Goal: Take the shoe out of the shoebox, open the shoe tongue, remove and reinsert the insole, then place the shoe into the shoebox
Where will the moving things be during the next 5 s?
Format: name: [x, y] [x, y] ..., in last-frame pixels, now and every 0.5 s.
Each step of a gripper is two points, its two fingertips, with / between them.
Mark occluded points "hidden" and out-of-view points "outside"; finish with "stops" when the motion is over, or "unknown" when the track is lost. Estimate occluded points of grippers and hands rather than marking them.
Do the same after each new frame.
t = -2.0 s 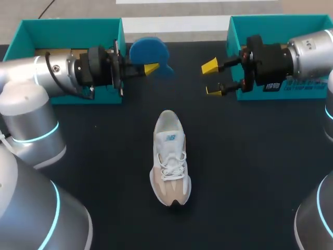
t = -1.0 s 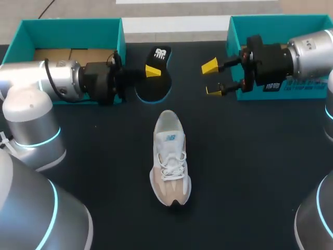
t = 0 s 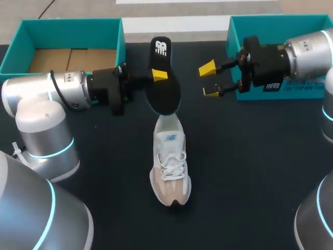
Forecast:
black and blue insole: [163, 78] [170, 77] [176, 77] [178, 77] [179, 78] [180, 77] [180, 70] [179, 59] [178, 53] [178, 54] [179, 57]
robot's left gripper: [167, 79]/[167, 80] [174, 78]/[174, 80] [181, 76]/[181, 78] [183, 78]/[183, 79] [183, 78]/[183, 80] [172, 67]/[173, 83] [150, 63]/[151, 93] [137, 79]/[135, 109] [138, 86]/[133, 115] [138, 85]/[133, 115] [139, 93]/[133, 121]
robot's right gripper: [199, 76]/[203, 93] [180, 80]/[183, 93] [174, 86]/[176, 93] [174, 88]/[174, 92] [174, 91]/[174, 92] [174, 89]/[174, 90] [175, 83]/[176, 83] [174, 78]/[175, 78] stops

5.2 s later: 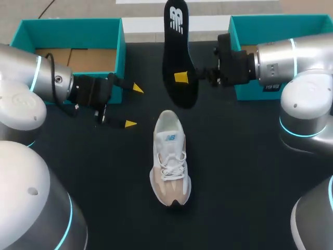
black and blue insole: [180, 58] [173, 68] [173, 70] [167, 81] [165, 86] [166, 90] [166, 98] [166, 105] [166, 112] [166, 117] [168, 116]
robot's left gripper: [141, 97]/[136, 124] [147, 108]/[141, 135] [147, 116]/[140, 141] [149, 120]/[145, 146] [152, 120]/[148, 145] stops
robot's right gripper: [175, 80]/[175, 80] [169, 90]/[169, 90] [169, 92]/[169, 92] [162, 106]/[162, 105] [160, 106]/[160, 105] [162, 110]/[162, 109] [162, 117]/[162, 117] [161, 125]/[161, 124] [161, 136]/[161, 135] [161, 139]/[161, 139] [160, 136]/[160, 134]

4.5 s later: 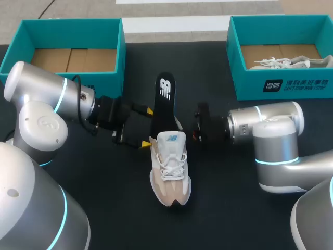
black and blue insole: [166, 117] [168, 116] [169, 116] [168, 118] [168, 127] [168, 132] [168, 134] [168, 142] [168, 144] [168, 148] [168, 155]
robot's right gripper: [161, 139]/[161, 139] [160, 136]/[160, 134] [163, 131]/[164, 128] [167, 125]/[168, 123] [167, 136]/[167, 136] [166, 140]/[167, 140] [166, 132]/[166, 132] [166, 143]/[166, 143] [164, 137]/[165, 136] [166, 134]/[166, 134] [164, 144]/[164, 144]

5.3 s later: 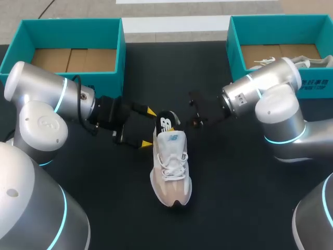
robot's left gripper: [154, 120]/[151, 145] [154, 120]/[151, 145] [154, 120]/[151, 145] [154, 120]/[151, 145] [154, 120]/[151, 145] [154, 120]/[151, 145] [150, 117]/[146, 142] [135, 104]/[127, 129] [123, 93]/[115, 118] stops
robot's right gripper: [164, 139]/[165, 138] [166, 135]/[166, 135] [164, 144]/[165, 143] [165, 131]/[166, 130] [170, 114]/[172, 113] [178, 101]/[179, 100] [182, 106]/[182, 106] [183, 106]/[183, 106] [185, 104]/[185, 104] [174, 116]/[174, 116] [174, 119]/[174, 119]

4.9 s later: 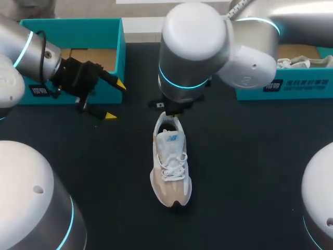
robot's right gripper: [172, 117]/[172, 117] [170, 125]/[170, 125] [165, 141]/[165, 141] [167, 147]/[167, 147] [167, 142]/[167, 142] [167, 133]/[167, 133] [167, 141]/[167, 141] [165, 133]/[165, 133] [164, 141]/[164, 141] [166, 144]/[166, 144] [165, 144]/[175, 143]

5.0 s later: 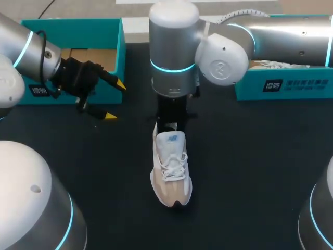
robot's right gripper: [165, 144]/[175, 143] [154, 148]/[182, 146] [156, 148]/[184, 146] [156, 141]/[185, 138] [153, 138]/[183, 136] [159, 142]/[173, 141] [165, 143]/[177, 142] [163, 141]/[176, 140] [167, 128]/[180, 123] [170, 122]/[190, 102] [166, 125]/[179, 102]

